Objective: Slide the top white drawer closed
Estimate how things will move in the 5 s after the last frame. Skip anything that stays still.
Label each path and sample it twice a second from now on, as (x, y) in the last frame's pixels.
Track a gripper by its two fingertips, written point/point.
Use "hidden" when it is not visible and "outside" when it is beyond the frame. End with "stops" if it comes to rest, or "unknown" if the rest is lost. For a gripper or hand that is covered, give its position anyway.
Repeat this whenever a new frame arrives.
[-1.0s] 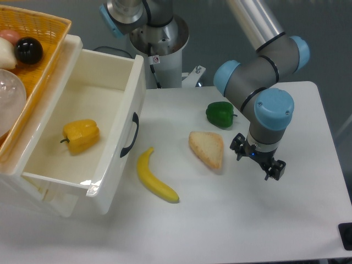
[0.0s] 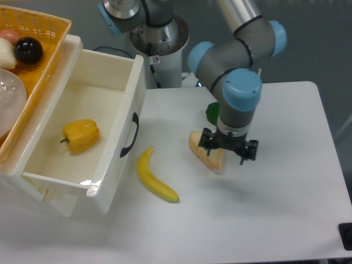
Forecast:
white drawer with black handle: (89, 127) (89, 127) (89, 127) (89, 127) (89, 127) (89, 127) (85, 127) (79, 126) (75, 125) (70, 123) (65, 121)
yellow bell pepper: (81, 136) (81, 136) (81, 136) (81, 136) (81, 136) (81, 136) (76, 136) (69, 134) (62, 132) (51, 129) hidden
gripper: (242, 161)/(211, 153) (219, 159)/(190, 152) (189, 154)/(183, 153) (169, 151)/(169, 151) (153, 149)/(153, 149) (143, 141)/(143, 141) (136, 140)/(136, 140) (127, 140)/(127, 140) (118, 135)/(118, 135) (107, 132)/(107, 132) (96, 130)/(96, 130)

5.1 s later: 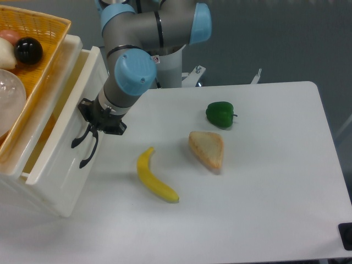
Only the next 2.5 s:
white drawer with black handle: (64, 120) (59, 119) (54, 118) stops
gripper: (93, 130)/(93, 130) (81, 127)/(81, 127) (92, 133)/(83, 127) (158, 146)/(128, 131) (245, 151)/(211, 145) (298, 143)/(270, 127)

